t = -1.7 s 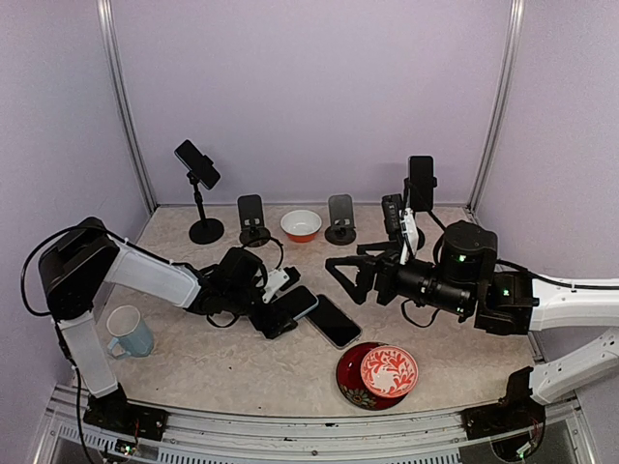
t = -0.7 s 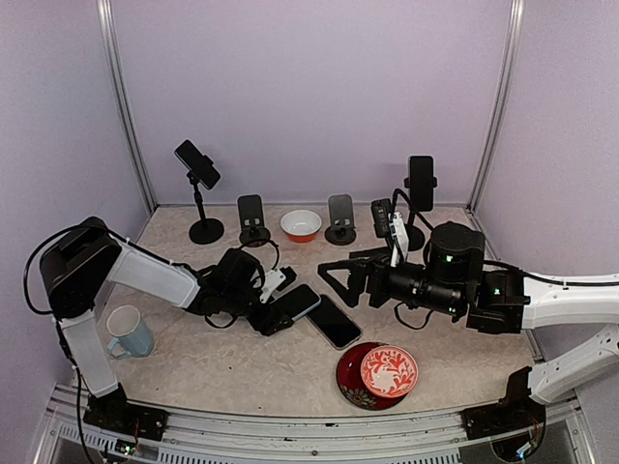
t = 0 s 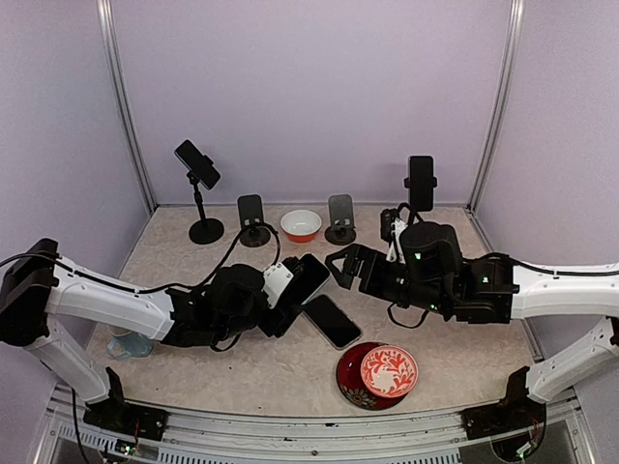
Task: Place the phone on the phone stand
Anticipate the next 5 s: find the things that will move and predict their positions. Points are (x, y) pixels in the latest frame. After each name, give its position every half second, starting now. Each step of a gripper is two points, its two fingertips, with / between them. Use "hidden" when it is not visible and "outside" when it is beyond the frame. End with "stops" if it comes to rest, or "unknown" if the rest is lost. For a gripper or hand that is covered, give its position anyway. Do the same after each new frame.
phone in light blue case: (299, 285) (289, 274) (281, 264) (288, 270) (285, 280) (283, 280) (282, 279) (279, 283) (275, 285) (271, 286) (259, 279)
robot's left gripper: (277, 283)/(302, 307) (265, 271)/(294, 293) (263, 269)/(292, 291) (256, 254)/(292, 283) (262, 242)/(302, 265) (263, 242)/(300, 259) (265, 241)/(297, 254) (268, 241)/(299, 254) (267, 240)/(297, 252) (262, 242)/(293, 254) (250, 237)/(280, 248)
robot's right gripper: (327, 260)/(362, 273) (301, 274)/(332, 275) (281, 272)/(293, 268) (293, 271)/(295, 270) (284, 283)/(287, 281) (284, 281)/(287, 279) (285, 280)/(288, 278) (276, 289)/(279, 286) (273, 287)/(280, 281) (273, 287)/(280, 280) (267, 289)/(284, 274)

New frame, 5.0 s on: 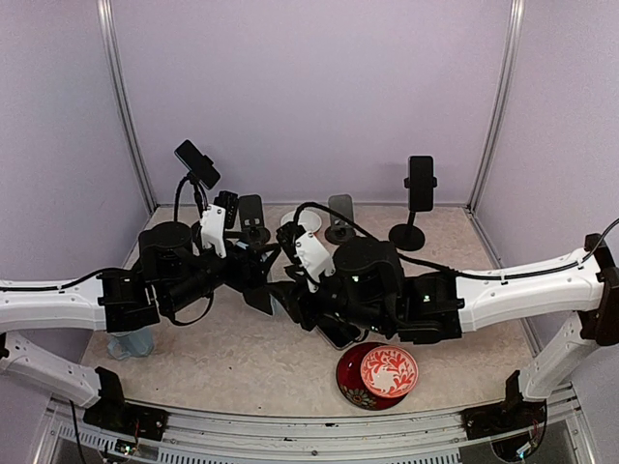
phone in light blue case: (257, 278) (231, 233) (251, 198) (254, 194) (254, 196) (252, 200) (252, 202) (252, 207) (252, 219) (252, 231) (252, 232)
robot's left gripper: (247, 236)/(277, 246) (217, 197)/(247, 200) (237, 169)/(265, 169) (244, 166)/(269, 167) (241, 172)/(267, 173) (239, 176)/(265, 175) (237, 176)/(265, 175) (234, 179)/(267, 177) (232, 177)/(265, 177) (232, 179)/(266, 180) (228, 194)/(262, 194)
robot's right gripper: (268, 288)/(285, 273) (318, 277)/(339, 265) (336, 289)/(359, 275) (344, 282)/(368, 270) (340, 286)/(363, 274) (340, 286)/(363, 274) (341, 285)/(364, 273) (340, 283)/(364, 271) (339, 282)/(363, 270) (335, 289)/(360, 277) (332, 292)/(369, 278)

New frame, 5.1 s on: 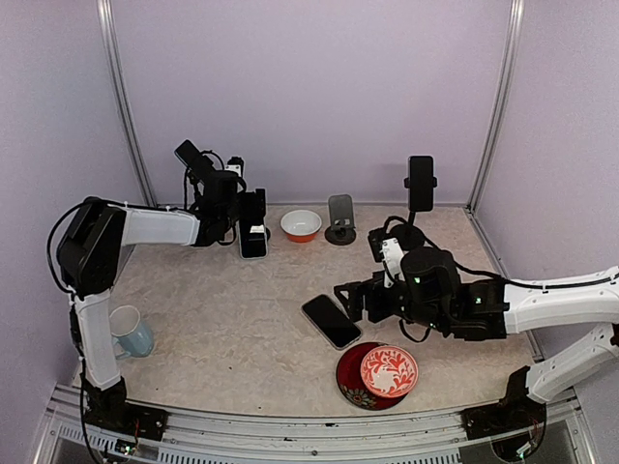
robot's left gripper: (228, 195)/(262, 195) (238, 209)/(270, 210) (240, 211)/(271, 210) (241, 222)/(273, 222) (242, 218)/(274, 217) (245, 212)/(276, 211) (244, 213)/(276, 213) (237, 223)/(269, 223) (241, 222)/(263, 222) (238, 203)/(258, 203) (230, 190)/(264, 189)
robot's right gripper: (336, 289)/(373, 277) (353, 276)/(391, 269) (348, 284)/(386, 276) (348, 283)/(386, 275) (350, 280)/(388, 272) (350, 280)/(388, 272) (349, 280)/(387, 272) (342, 280)/(380, 271) (337, 281)/(375, 272) stops

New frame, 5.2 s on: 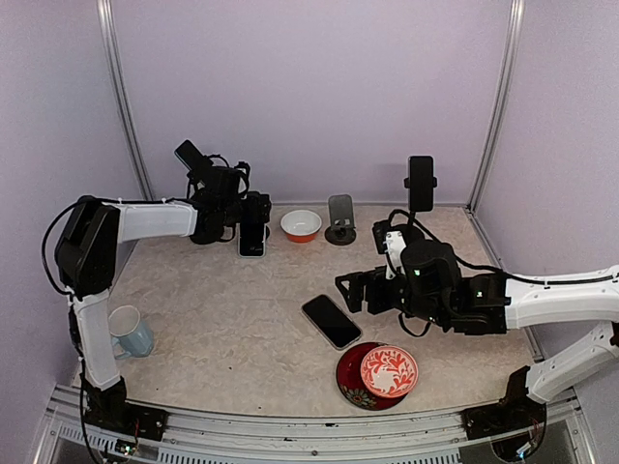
phone in light blue case: (252, 230) (252, 230) (252, 230) (252, 230) (252, 230) (253, 226) (250, 214) (249, 193) (251, 191) (252, 198) (252, 201)
robot's left gripper: (237, 205)/(269, 205) (246, 227)/(277, 229) (237, 236)/(269, 239) (237, 230)/(269, 231) (239, 235)/(270, 236) (242, 234)/(267, 235) (237, 219)/(264, 220) (236, 194)/(263, 195) (237, 191)/(263, 193) (241, 198)/(266, 200) (239, 202)/(264, 204)

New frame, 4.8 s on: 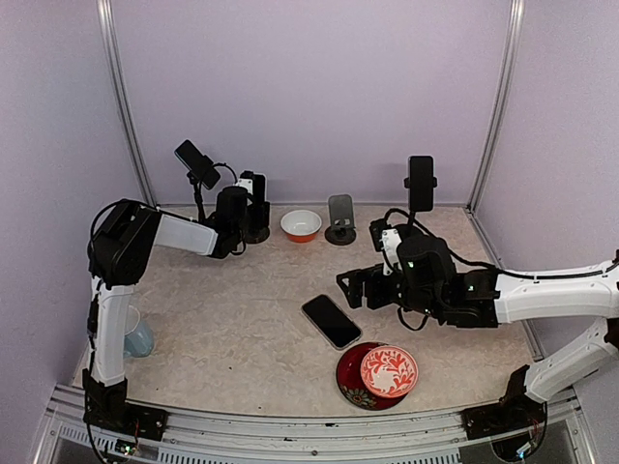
robot's left gripper: (240, 202)/(265, 204) (237, 202)/(263, 204) (239, 203)/(264, 204) (234, 203)/(266, 204) (223, 179)/(258, 178) (190, 185)/(228, 176) (177, 233)/(215, 226) (156, 261)/(193, 257) (159, 268)/(197, 266) (159, 271)/(197, 270) (171, 275)/(207, 276)
robot's right gripper: (338, 278)/(376, 269) (336, 278)/(373, 268) (335, 278)/(372, 268) (335, 278)/(372, 268) (334, 279)/(371, 269) (325, 266)/(362, 250) (307, 312)/(339, 289) (316, 334)/(346, 310) (315, 329)/(344, 308) (315, 321)/(337, 306) (313, 321)/(335, 305)

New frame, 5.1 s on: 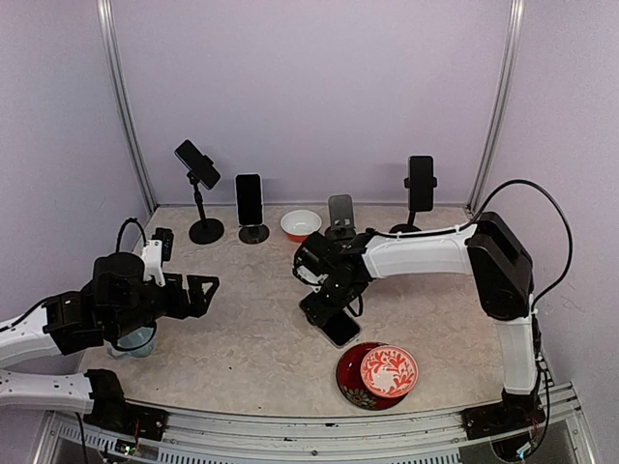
black phone: (330, 319) (322, 285) (329, 233) (337, 206) (339, 198) stops
robot's left gripper: (182, 278)/(217, 281) (219, 290)/(248, 300) (226, 289)/(252, 301) (219, 287)/(244, 299) (213, 287)/(240, 298) (217, 285)/(245, 295) (218, 285)/(246, 296) (217, 284)/(245, 294) (217, 283)/(245, 294) (216, 280)/(245, 293) (179, 247)/(216, 257)
robot's right gripper: (311, 320)/(333, 303) (303, 280)/(329, 263) (306, 234)/(336, 219) (332, 190)/(359, 183) (332, 188)/(357, 182) (333, 192)/(357, 187) (332, 195)/(356, 191) (329, 195)/(353, 190) (331, 190)/(365, 185) (337, 197)/(373, 191) (334, 253)/(374, 238)

